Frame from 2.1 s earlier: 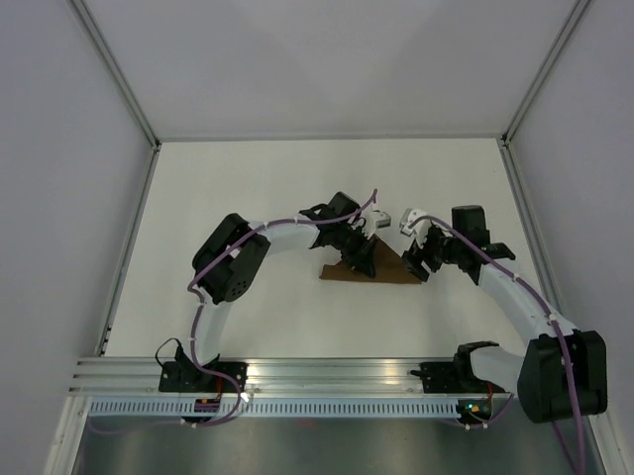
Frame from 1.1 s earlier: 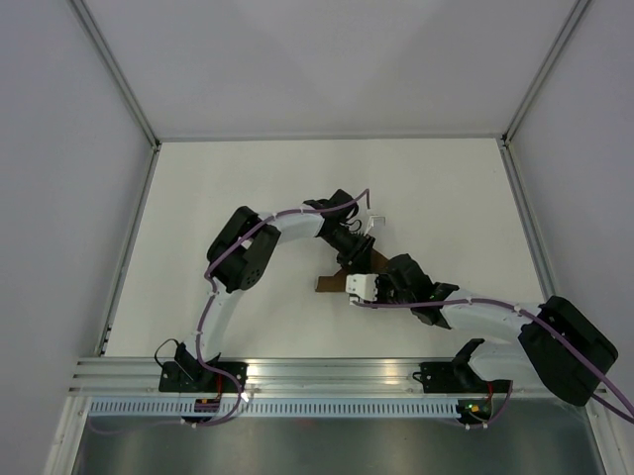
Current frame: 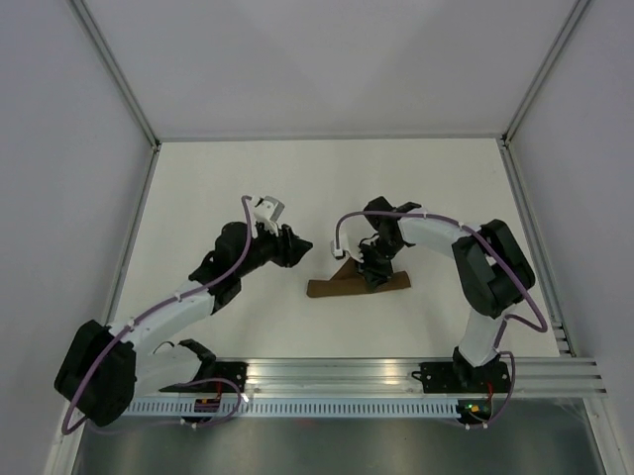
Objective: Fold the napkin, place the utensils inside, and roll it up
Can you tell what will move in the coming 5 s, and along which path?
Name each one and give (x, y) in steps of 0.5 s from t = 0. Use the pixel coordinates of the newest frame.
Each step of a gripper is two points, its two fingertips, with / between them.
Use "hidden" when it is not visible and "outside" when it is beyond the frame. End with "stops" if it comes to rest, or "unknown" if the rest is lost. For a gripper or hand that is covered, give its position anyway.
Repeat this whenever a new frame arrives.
robot's left gripper: (300, 237)/(312, 243) (326, 260)/(338, 273) (362, 283)/(368, 298) (365, 283)/(368, 292) (367, 285)/(369, 292) (368, 283)/(370, 289) (363, 275)/(365, 280) (363, 274)/(365, 276) (362, 279)/(364, 279) (359, 279)/(362, 279) (333, 216)/(338, 216)
robot's right gripper: (369, 288)/(368, 283) (368, 286)/(367, 282) (368, 290)/(367, 286) (368, 290)/(367, 287) (370, 292)/(369, 282) (371, 271)/(373, 257) (394, 240)/(404, 223) (387, 280)/(394, 254) (371, 289)/(374, 263) (369, 285)/(369, 276) (369, 285)/(369, 278)

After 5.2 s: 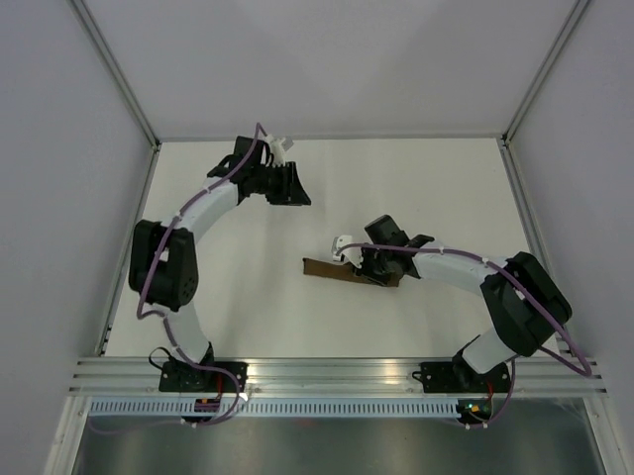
brown cloth napkin: (351, 273) (347, 256) (338, 250) (332, 248) (334, 243) (337, 240) (336, 240) (339, 237) stops
robot's left gripper: (303, 204)/(311, 204) (302, 260)/(312, 258) (308, 246)/(320, 242) (312, 236)/(324, 231) (321, 227)/(331, 224) (326, 224)/(336, 222) (324, 222)/(336, 221) (322, 231)/(334, 229) (331, 233)/(342, 229) (340, 230)/(342, 229) (337, 225)/(339, 225)
robot's right gripper: (367, 280)/(368, 273) (357, 265)/(360, 261) (341, 260)/(345, 257) (334, 258)/(338, 256) (330, 258)/(338, 255) (336, 255)/(344, 253) (340, 253)/(343, 252) (344, 249)/(346, 250) (346, 250)/(348, 251) (346, 249)/(348, 250) (346, 238)/(354, 239)

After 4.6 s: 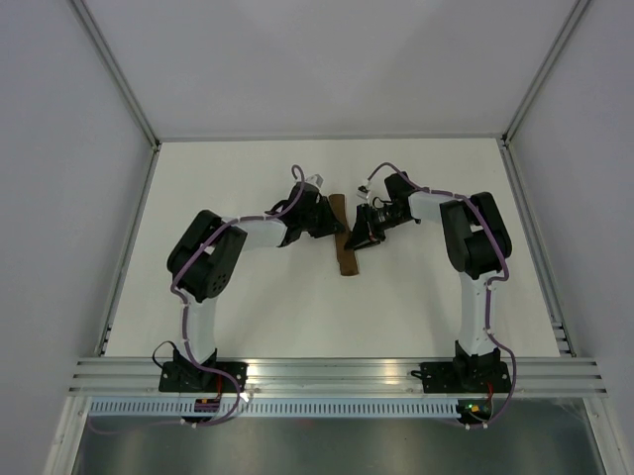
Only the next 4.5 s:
robot's left gripper: (340, 229)/(342, 229) (337, 225)/(339, 224) (336, 224)/(339, 225) (334, 223)/(339, 224) (327, 223)/(339, 227) (326, 223)/(340, 227) (326, 223)/(341, 227) (328, 222)/(344, 225) (327, 217)/(343, 220) (316, 196)/(333, 197)
robot's right gripper: (346, 248)/(349, 249) (346, 235)/(354, 235) (354, 223)/(363, 222) (374, 213)/(384, 213) (377, 212)/(388, 211) (378, 212)/(389, 211) (379, 213)/(389, 212) (379, 213)/(389, 213) (379, 214)/(389, 214) (385, 207)/(397, 205)

